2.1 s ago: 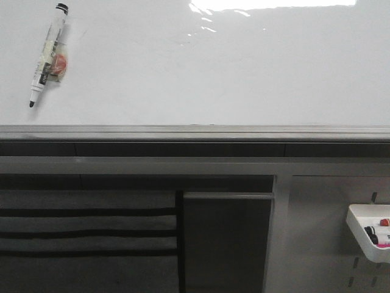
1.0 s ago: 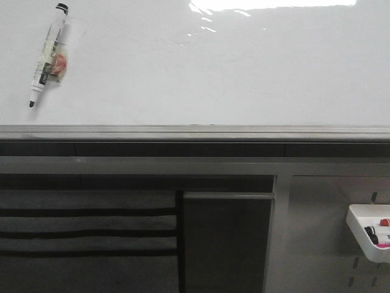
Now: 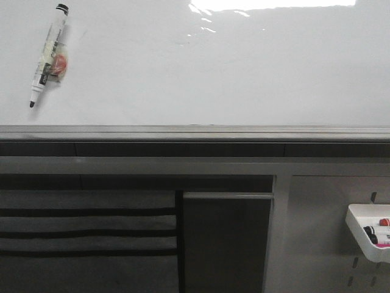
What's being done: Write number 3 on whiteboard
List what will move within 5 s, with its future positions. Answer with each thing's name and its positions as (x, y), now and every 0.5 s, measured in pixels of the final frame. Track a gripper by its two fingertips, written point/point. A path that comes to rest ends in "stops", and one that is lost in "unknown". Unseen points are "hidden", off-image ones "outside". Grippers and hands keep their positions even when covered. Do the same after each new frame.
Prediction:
black whiteboard marker with taped red magnet: (49, 56) (49, 56) (49, 56) (49, 56) (49, 56) (49, 56) (49, 56) (49, 56) (48, 52) (38, 42) (19, 28)
left gripper: outside outside outside outside outside outside (66, 93)/(49, 51) (60, 88)/(53, 58) (51, 82)/(55, 61) (46, 78)/(49, 56) outside

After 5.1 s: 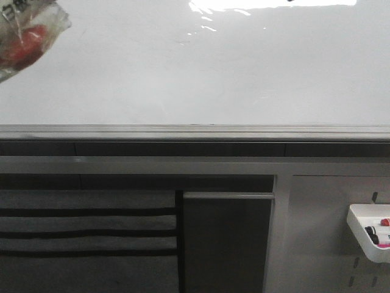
black whiteboard marker with taped red magnet: (15, 26) (17, 32) (17, 32) (17, 32) (18, 34) (19, 38) (127, 9) (340, 17) (265, 7) (235, 22) (239, 47)
right gripper: outside (9, 5)/(101, 11) (18, 10)/(92, 12) (27, 16)/(84, 12) (40, 20)/(84, 13) (49, 23)/(85, 15) outside (363, 9)/(378, 7) outside (236, 26)/(252, 27) (240, 38)/(256, 40)

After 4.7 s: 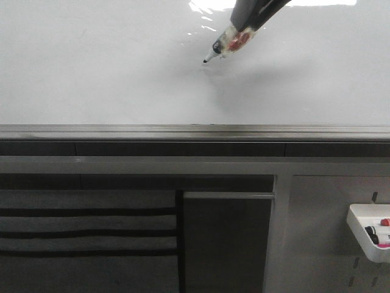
black whiteboard marker with taped red magnet: (235, 35) (242, 55) (243, 80) (214, 52) (163, 36) (163, 35) (165, 34) (102, 43) (62, 49) stops
left gripper: outside outside outside outside (46, 73)/(62, 38) (135, 98)/(128, 52) (136, 95)/(130, 58) (94, 87)/(98, 52) (69, 83)/(78, 48) (75, 83)/(80, 48) outside
right gripper: (236, 26)/(252, 27) (243, 46)/(259, 48) (242, 71)/(259, 72) (220, 43)/(238, 43) (186, 22)/(208, 15) (186, 22)/(208, 15) (188, 22)/(210, 15) outside outside outside outside

